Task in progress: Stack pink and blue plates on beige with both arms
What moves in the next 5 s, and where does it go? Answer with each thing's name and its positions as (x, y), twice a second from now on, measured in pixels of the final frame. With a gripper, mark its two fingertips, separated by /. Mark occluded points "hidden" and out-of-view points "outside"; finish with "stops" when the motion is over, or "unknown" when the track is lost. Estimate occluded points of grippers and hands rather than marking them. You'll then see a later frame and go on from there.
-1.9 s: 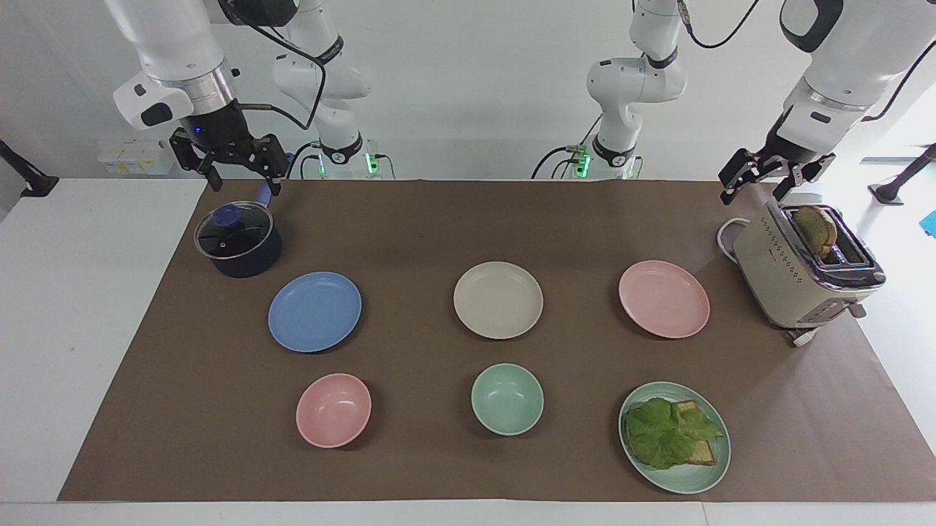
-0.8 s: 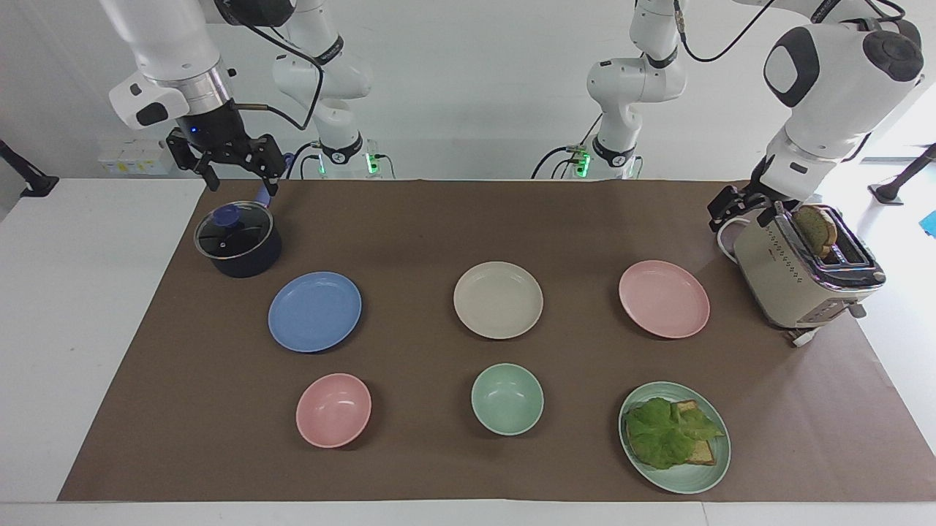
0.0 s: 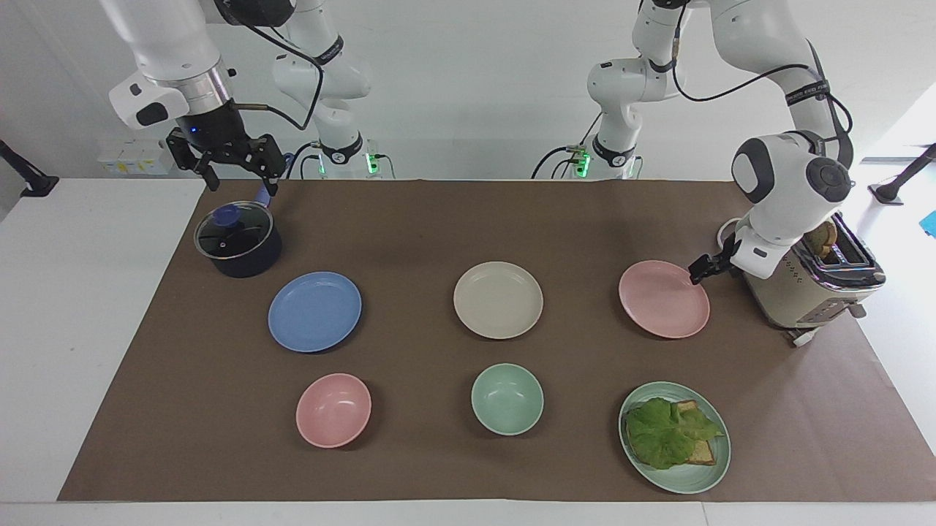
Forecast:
pink plate: (664, 298) (664, 298) (664, 298) (663, 295) (647, 283) (588, 267) (518, 269) (503, 287) (500, 295) stops
robot's left gripper: (696, 280)/(733, 273) (685, 291)/(717, 280) (692, 288)/(701, 285) (696, 284)/(699, 283) (704, 260)/(706, 260) (627, 253)/(629, 253) (558, 254)/(560, 254) (545, 279)/(547, 279) (535, 282)/(545, 281) (585, 285)/(622, 278) (710, 260)/(755, 256)
robot's right gripper: (217, 187)/(271, 192) (217, 188)/(271, 192) (215, 192)/(269, 197) (217, 196)/(270, 201) (215, 207)/(267, 212) (229, 264)/(276, 267) (236, 299)/(278, 296) (247, 314)/(283, 307) (257, 319)/(284, 314) (277, 318)/(278, 318) (277, 318)/(278, 318)

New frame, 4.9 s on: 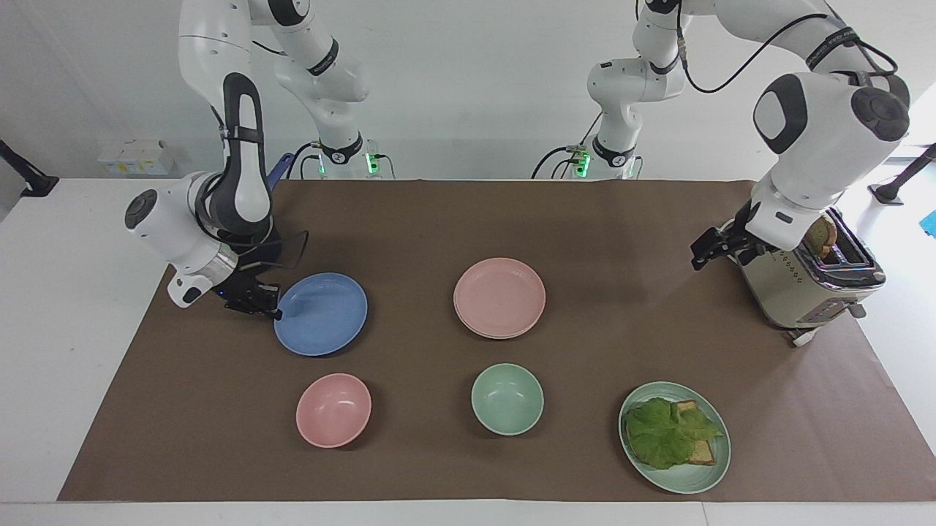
blue plate: (320, 314) (318, 315) (335, 299) (410, 297) (461, 303) (484, 304) (497, 297) (499, 295) (500, 293) (506, 290) (500, 295)
robot's left gripper: (699, 265)/(742, 260) (738, 227)/(788, 225) (736, 205)/(788, 203) stops
robot's right gripper: (277, 318)/(278, 318) (274, 319)/(275, 319) (281, 306)/(283, 305) (364, 297)/(366, 297) (416, 298)/(418, 298) (435, 303)/(437, 303) (456, 293)/(457, 293) (454, 294)/(456, 294) (455, 293)/(456, 293) (459, 287)/(466, 287) (442, 289)/(472, 286)

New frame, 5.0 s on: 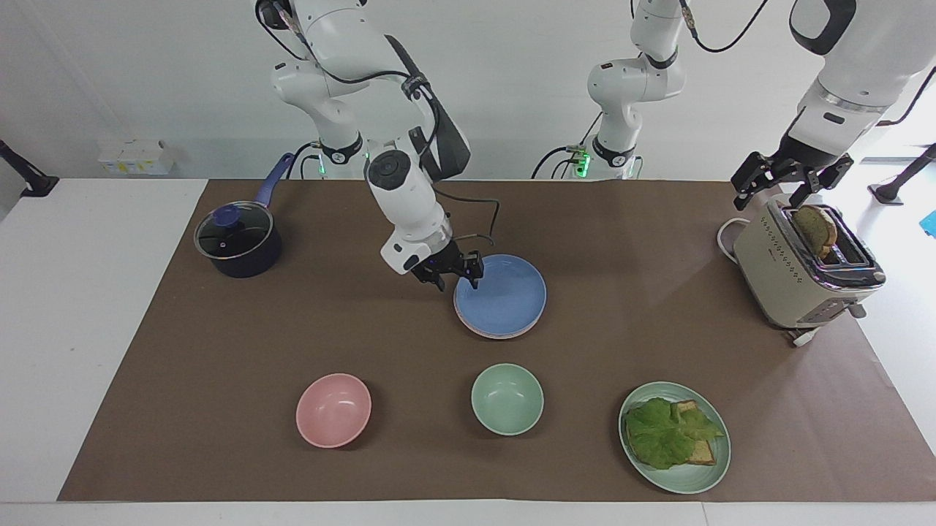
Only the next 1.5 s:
robot's right gripper: (442, 289)/(472, 286) (344, 265)/(388, 266) (274, 223)/(321, 229) (224, 185)/(276, 193)

